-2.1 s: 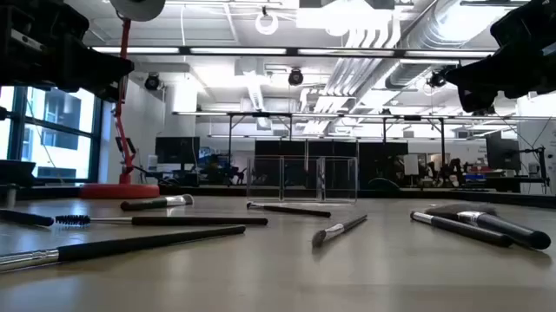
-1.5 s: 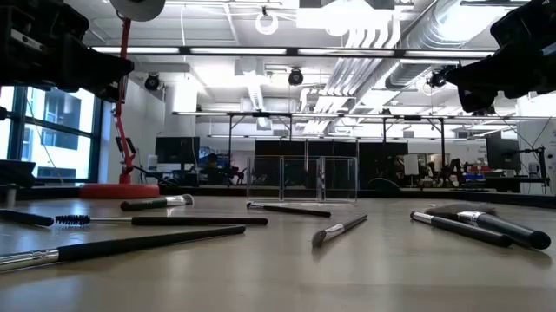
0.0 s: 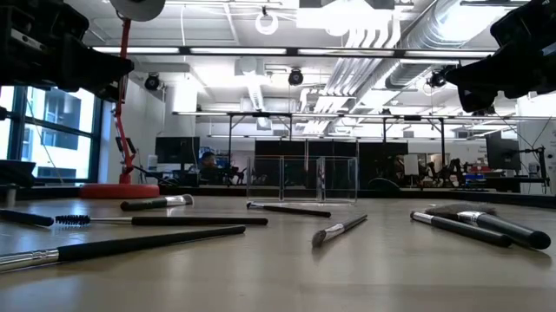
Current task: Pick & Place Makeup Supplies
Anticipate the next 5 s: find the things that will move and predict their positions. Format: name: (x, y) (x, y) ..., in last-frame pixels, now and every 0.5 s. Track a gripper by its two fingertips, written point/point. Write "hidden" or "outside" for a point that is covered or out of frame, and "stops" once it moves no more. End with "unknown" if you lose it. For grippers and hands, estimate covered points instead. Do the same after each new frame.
thick black makeup brush: (157, 203) (157, 203) (157, 203) (157, 203) (157, 203) (157, 203) (157, 203) (157, 203) (158, 196) (158, 184) (159, 172)
robot's left gripper: (131, 71)/(131, 71) (136, 57)/(136, 57) (163, 47)/(163, 47) (194, 61)/(194, 61) (178, 105)/(190, 100) (157, 148)/(174, 144) (160, 180)/(177, 179) (166, 196)/(182, 196) (170, 204)/(183, 205) (175, 205)/(179, 205) (188, 171)/(192, 171)

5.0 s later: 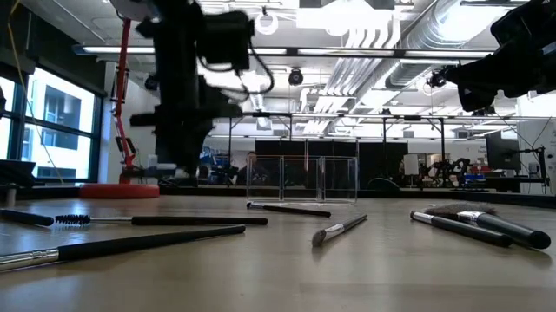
thick black makeup brush: (159, 172) (185, 92) (255, 66) (273, 98) (269, 121) (265, 140) (264, 148) (266, 170) stops
robot's left gripper: (188, 171)/(192, 171) (205, 85)/(207, 85) (264, 54)/(266, 52) (281, 83)/(283, 81) (284, 115)/(286, 114) (275, 127)/(278, 127) (275, 128)/(278, 126) (279, 111)/(287, 105) (277, 65)/(286, 55) (231, 73)/(240, 66) (237, 97)/(237, 97)

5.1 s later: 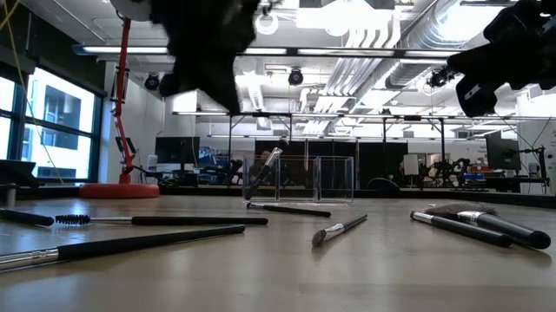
robot's left gripper: (235, 118)/(235, 118) (176, 143)/(176, 143) (157, 122)/(157, 122) (148, 121)/(148, 121) (149, 121)/(149, 121) (151, 121)/(151, 121) (151, 121)/(151, 121) (151, 120)/(151, 120) (150, 120)/(150, 120) (153, 118)/(153, 118) (155, 117)/(155, 117)
robot's right gripper: (450, 59)/(450, 59) (421, 65)/(421, 65) (435, 127)/(435, 127) (439, 176)/(439, 176) (437, 191)/(438, 191) (426, 190)/(439, 188) (438, 200)/(454, 200) (435, 207)/(444, 207) (438, 206)/(439, 206) (430, 196)/(430, 196) (434, 192)/(434, 192)

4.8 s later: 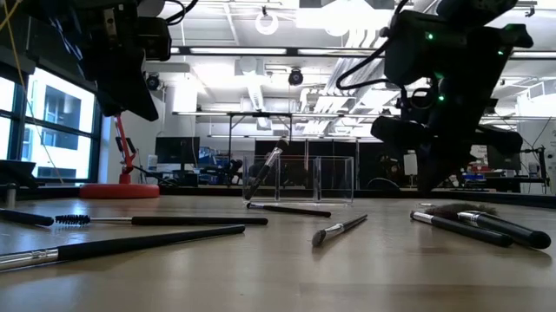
thin fine-tipped makeup brush: (453, 208) (456, 208) (457, 208) (459, 208) (469, 210) stops
robot's left gripper: (155, 117)/(155, 117) (156, 117)/(156, 117) (156, 117)/(156, 117) (156, 117)/(156, 117) (164, 109)/(164, 109) (177, 102)/(177, 102) (180, 104)/(180, 104) (188, 96)/(188, 96) (196, 92)/(196, 91) (196, 98)/(201, 88) (188, 114)/(191, 105)
robot's right gripper: (425, 190)/(425, 190) (436, 181)/(436, 181) (441, 187)/(448, 187) (438, 207)/(451, 208) (450, 214)/(453, 213) (449, 206)/(449, 206) (435, 174)/(435, 174) (433, 170)/(433, 170) (424, 165)/(424, 165) (395, 143)/(395, 144) (344, 108)/(344, 108)

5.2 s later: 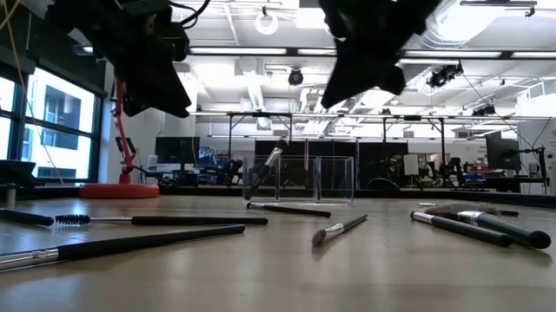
slim black eyeshadow brush: (288, 210) (288, 210) (288, 210) (288, 210) (283, 211) (284, 210) (296, 207) (303, 206) (301, 206) (299, 207) (297, 208)
robot's left gripper: (187, 114)/(190, 105) (152, 131)/(152, 122) (174, 141)/(170, 136) (172, 160)/(169, 155) (171, 160)/(167, 155) (190, 146)/(187, 140) (193, 146)/(190, 141) (217, 127)/(214, 121) (215, 128)/(213, 122) (217, 127)/(215, 121) (210, 174)/(208, 170)
robot's right gripper: (323, 105)/(323, 105) (307, 109)/(307, 109) (314, 165)/(315, 165) (288, 187)/(299, 188) (318, 224)/(319, 224) (318, 186)/(318, 186) (315, 171)/(315, 171) (318, 165)/(318, 165) (318, 197)/(323, 193) (329, 221)/(332, 220) (325, 217)/(325, 217)

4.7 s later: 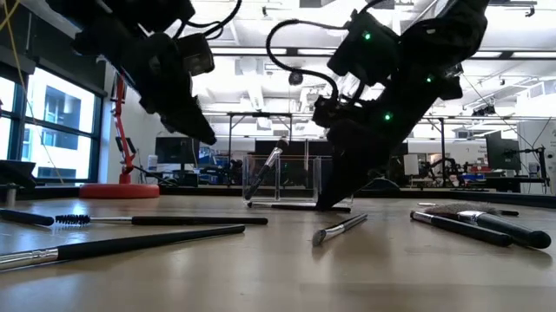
slim black eyeshadow brush: (299, 207) (295, 209) (292, 211) (292, 211) (292, 211) (292, 211) (299, 211) (301, 211) (312, 199) (323, 187) (324, 183)
robot's left gripper: (215, 141)/(214, 136) (218, 181)/(215, 178) (234, 199)/(229, 199) (234, 214)/(230, 214) (228, 217)/(228, 217) (226, 218)/(226, 218) (222, 238)/(222, 238) (240, 214)/(240, 214) (251, 200)/(251, 200) (268, 177)/(268, 177) (268, 164)/(268, 164)
robot's right gripper: (329, 220)/(329, 220) (328, 218)/(328, 218) (328, 218)/(328, 218) (328, 218)/(328, 218) (323, 208)/(323, 208) (312, 159)/(314, 162) (314, 163)/(320, 168) (314, 163)/(320, 168) (318, 166)/(322, 169) (328, 177)/(328, 178) (320, 169)/(320, 172)

